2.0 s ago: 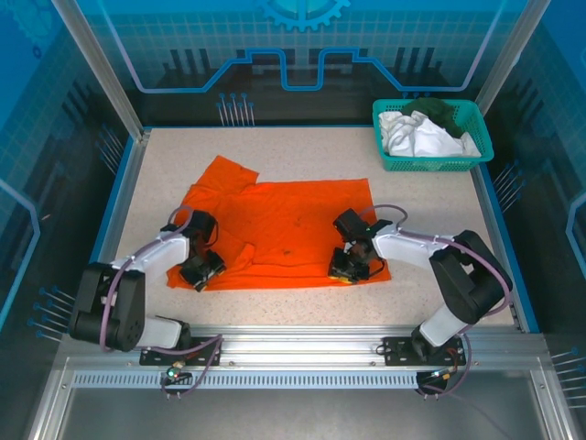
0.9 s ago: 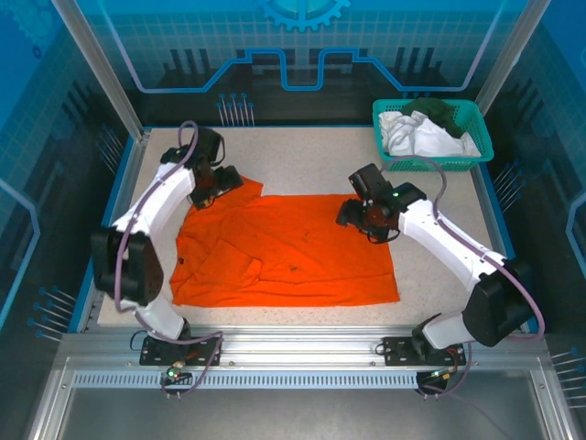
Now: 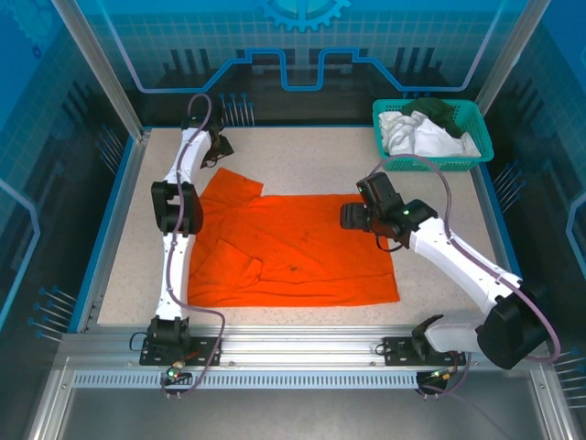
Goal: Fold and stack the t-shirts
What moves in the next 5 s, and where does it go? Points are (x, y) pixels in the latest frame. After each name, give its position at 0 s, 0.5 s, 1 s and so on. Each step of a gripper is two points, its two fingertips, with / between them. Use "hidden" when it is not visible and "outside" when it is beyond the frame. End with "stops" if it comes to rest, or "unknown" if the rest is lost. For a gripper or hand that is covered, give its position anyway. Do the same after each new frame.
robot's left gripper: (206, 164)/(223, 155) (215, 171)/(231, 165) (215, 175)/(228, 170) (215, 174)/(224, 170) (217, 173)/(221, 172) (221, 171)/(223, 171) (225, 171)/(226, 171) (226, 169)/(226, 169) (227, 167)/(228, 167) (228, 165)/(229, 165) (220, 173)/(221, 173)
robot's right gripper: (348, 216)/(374, 217) (343, 206)/(368, 208) (342, 203)/(365, 206) (356, 195)/(375, 200) (367, 181)/(382, 185) (370, 185)/(380, 189) (372, 195)/(382, 200) (372, 191)/(379, 195) (373, 193)/(376, 195) stops

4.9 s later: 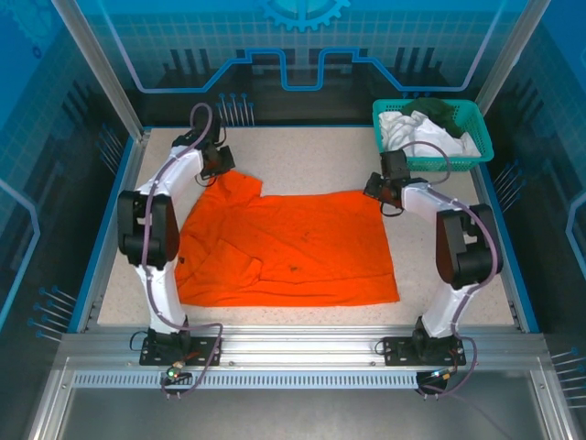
orange t-shirt: (284, 247) (285, 253) (285, 260) (286, 262) (286, 263) (286, 263) (286, 263) (287, 259) (291, 257) stops
robot's left gripper: (222, 169)/(223, 168) (217, 198)/(218, 198) (207, 230)/(207, 230) (203, 248)/(204, 248) (175, 252)/(190, 238) (183, 234)/(201, 222) (189, 227)/(196, 222) (179, 217)/(181, 216) (169, 201)/(182, 191) (221, 222)/(231, 217) (200, 215)/(219, 204)
robot's right gripper: (374, 189)/(375, 189) (381, 200)/(381, 200) (387, 212)/(388, 212) (390, 220)/(391, 220) (399, 223)/(410, 229) (361, 210)/(367, 212) (357, 217)/(363, 220) (361, 216)/(369, 221) (367, 205)/(380, 216) (372, 216)/(384, 226) (380, 215)/(394, 228)

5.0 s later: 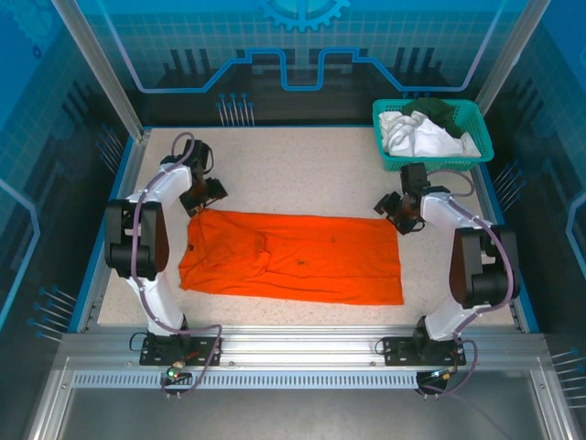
orange t-shirt: (292, 257) (292, 257) (293, 248) (294, 239) (295, 236) (299, 234) (288, 233) (279, 234) (278, 228) (275, 222) (273, 216)
robot's left gripper: (199, 211)/(219, 200) (215, 228)/(229, 218) (222, 212)/(235, 204) (245, 167)/(267, 154) (213, 191)/(227, 180) (233, 187)/(246, 178) (242, 171)/(265, 156) (225, 153)/(243, 140) (240, 197)/(257, 189) (246, 179)/(268, 168) (212, 205)/(236, 189)
robot's right gripper: (379, 212)/(393, 225) (344, 224)/(360, 231) (351, 229)/(366, 237) (343, 237)/(362, 247) (306, 251)/(314, 251) (293, 269)/(301, 268) (247, 265)/(258, 267) (264, 225)/(279, 228) (312, 263)/(326, 267) (308, 264)/(324, 270) (312, 274)/(327, 279)

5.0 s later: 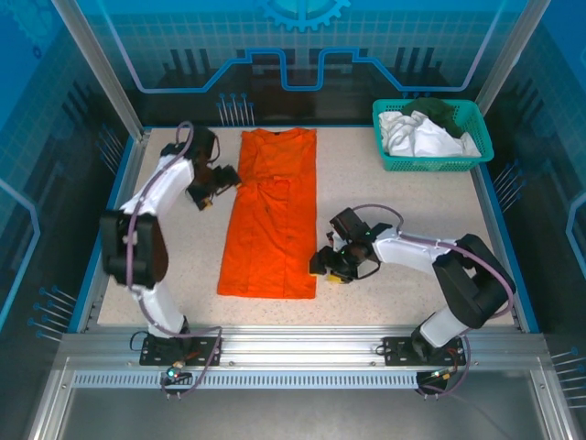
orange t-shirt: (273, 216) (273, 216) (273, 216) (273, 216) (277, 219) (283, 227) (282, 203) (283, 194) (282, 192) (281, 192) (278, 209)
robot's left gripper: (213, 204)/(236, 188) (210, 284)/(228, 273) (213, 298)/(226, 288) (219, 294)/(225, 290) (228, 293)/(228, 293) (233, 306)/(234, 306) (241, 238)/(242, 238) (245, 200)/(245, 199) (232, 192)/(240, 184) (254, 202)/(264, 194) (251, 249)/(261, 243)
robot's right gripper: (312, 273)/(327, 279) (307, 289)/(318, 291) (306, 295)/(316, 296) (311, 296)/(313, 296) (322, 299)/(322, 299) (332, 308)/(332, 309) (326, 238)/(327, 239) (324, 201)/(324, 202) (324, 185)/(331, 192) (312, 211)/(317, 214) (305, 246)/(310, 248)

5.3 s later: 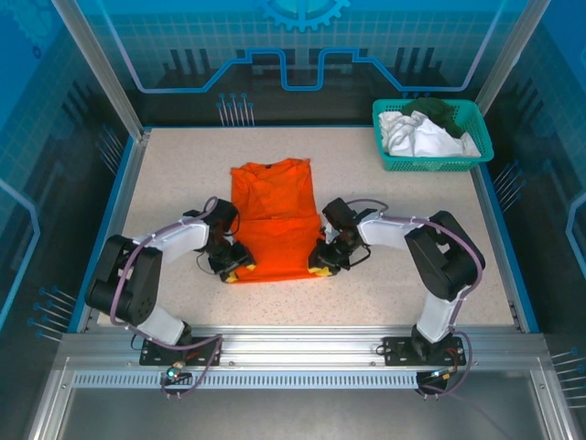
orange t-shirt: (276, 222) (277, 227) (278, 232) (281, 236) (284, 238) (285, 239) (285, 239) (286, 239) (288, 234) (291, 227) (294, 218)
robot's left gripper: (237, 278)/(251, 269) (244, 230)/(255, 224) (242, 237)/(251, 231) (227, 244)/(244, 232) (225, 284)/(246, 271) (232, 308)/(245, 297) (235, 304)/(241, 298) (236, 298)/(237, 298) (238, 307)/(238, 307) (247, 247)/(248, 247) (258, 182)/(258, 181)
robot's right gripper: (311, 270)/(317, 273) (305, 238)/(311, 241) (309, 234)/(315, 237) (314, 247)/(324, 253) (325, 278)/(339, 283) (329, 295)/(342, 299) (325, 295)/(336, 297) (331, 298)/(332, 298) (338, 318)/(339, 318) (342, 259)/(342, 259) (334, 195)/(334, 195)

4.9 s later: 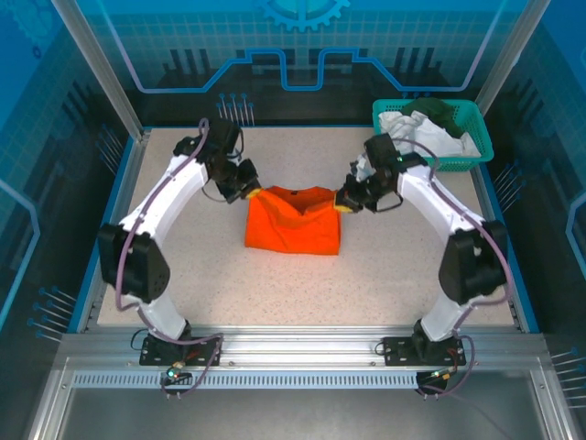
orange t-shirt: (294, 221) (294, 212) (294, 213) (293, 221) (292, 241) (291, 245) (290, 245) (290, 247) (290, 247) (290, 247) (279, 230)
robot's left gripper: (257, 193)/(257, 192) (236, 178)/(251, 160) (281, 195)/(293, 185) (261, 251)/(274, 244) (246, 227)/(258, 220) (253, 227)/(264, 220) (245, 216)/(258, 206) (260, 282)/(274, 275) (241, 240)/(262, 227) (242, 240)/(257, 234) (246, 214)/(250, 213)
robot's right gripper: (335, 207)/(336, 207) (336, 160)/(353, 179) (315, 201)/(323, 206) (305, 243)/(313, 247) (301, 235)/(313, 239) (309, 212)/(317, 218) (305, 215)/(317, 222) (316, 270)/(326, 274) (320, 243)/(336, 252) (339, 222)/(356, 229) (351, 240)/(368, 250)

